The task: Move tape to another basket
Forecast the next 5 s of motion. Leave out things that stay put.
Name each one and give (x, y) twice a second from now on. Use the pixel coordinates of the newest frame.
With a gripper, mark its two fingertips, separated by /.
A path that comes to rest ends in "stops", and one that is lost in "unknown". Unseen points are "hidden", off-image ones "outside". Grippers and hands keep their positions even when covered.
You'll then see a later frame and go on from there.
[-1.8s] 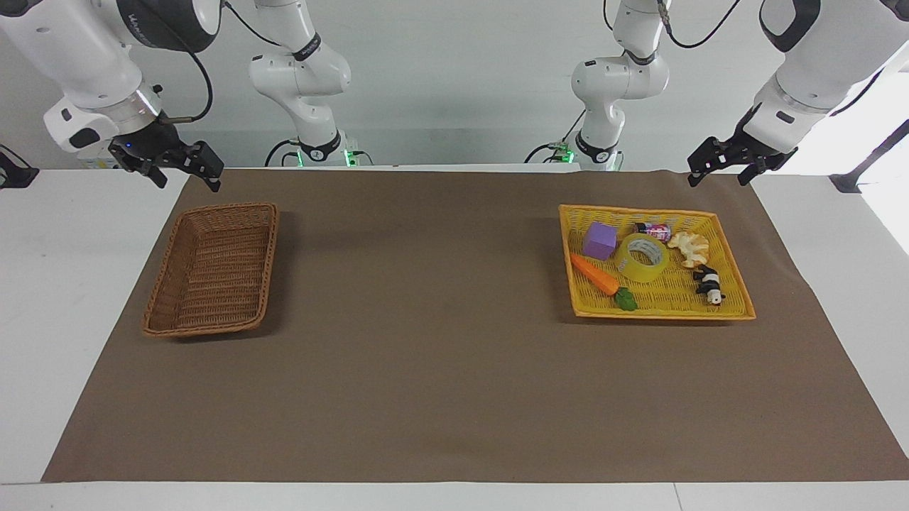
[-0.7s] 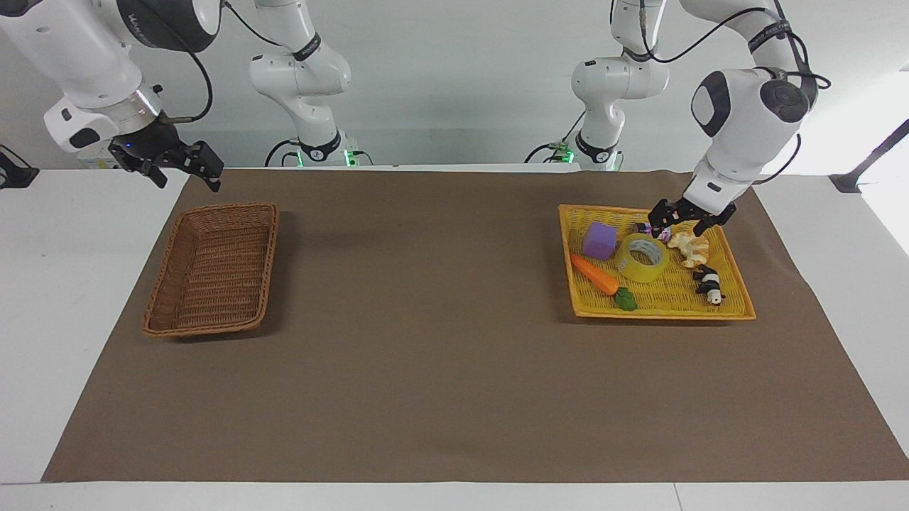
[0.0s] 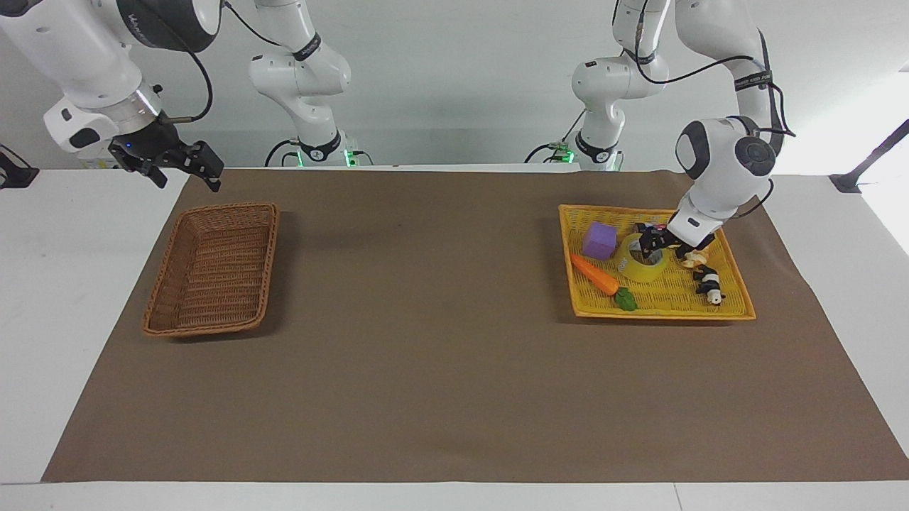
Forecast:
yellow tape roll: (642, 257) (642, 257) (640, 257) (645, 256) (620, 249) (526, 239) (491, 225) (479, 222) stops
robot's left gripper: (646, 257)/(677, 257) (647, 261)/(674, 261) (641, 264)/(663, 264) (658, 261)/(667, 261) (638, 258)/(648, 259) (534, 249)/(543, 250) (491, 233)/(499, 235) stops
robot's right gripper: (165, 184)/(215, 187) (165, 184)/(215, 187) (165, 184)/(215, 187) (165, 184)/(215, 187) (165, 184)/(215, 187) (165, 184)/(215, 187) (165, 184)/(215, 187) (176, 178)/(225, 180) (299, 194)/(336, 170) (426, 217)/(460, 188) (436, 240)/(465, 213)

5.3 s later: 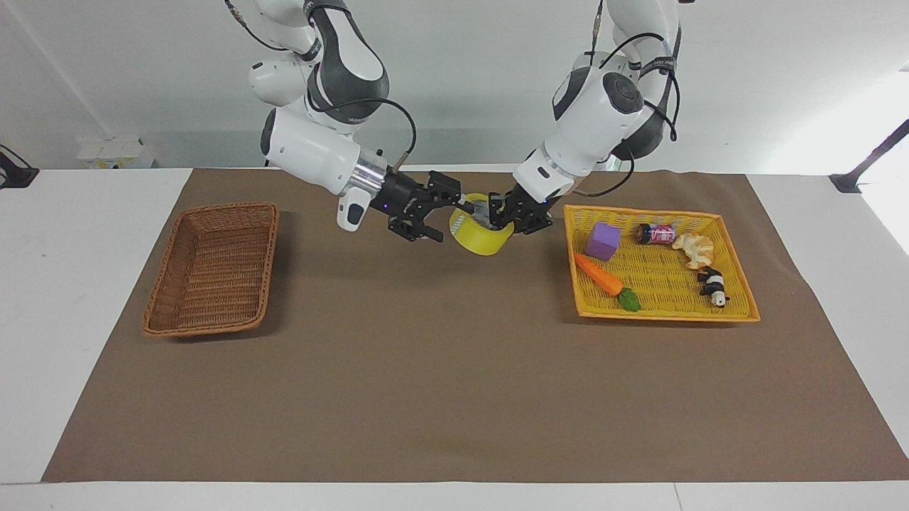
yellow tape roll: (481, 224) (483, 224) (483, 224) (473, 225) (401, 227) (282, 230) (232, 237) (229, 249) (222, 253) stops
robot's left gripper: (493, 237)/(502, 240) (493, 237)/(502, 240) (494, 238)/(503, 240) (488, 232)/(508, 237) (550, 201)/(590, 208) (672, 220)/(708, 218) (718, 218)/(756, 214) (713, 208)/(755, 203) (718, 187)/(763, 182) (715, 189)/(761, 187) (713, 190)/(760, 189)
robot's right gripper: (443, 237)/(471, 211) (453, 231)/(481, 206) (460, 229)/(477, 214) (456, 228)/(472, 215) (402, 232)/(416, 218) (260, 233)/(269, 220) (211, 241)/(219, 229) (211, 254)/(220, 242) (204, 258)/(216, 242) (174, 257)/(205, 233) (172, 222)/(215, 210)

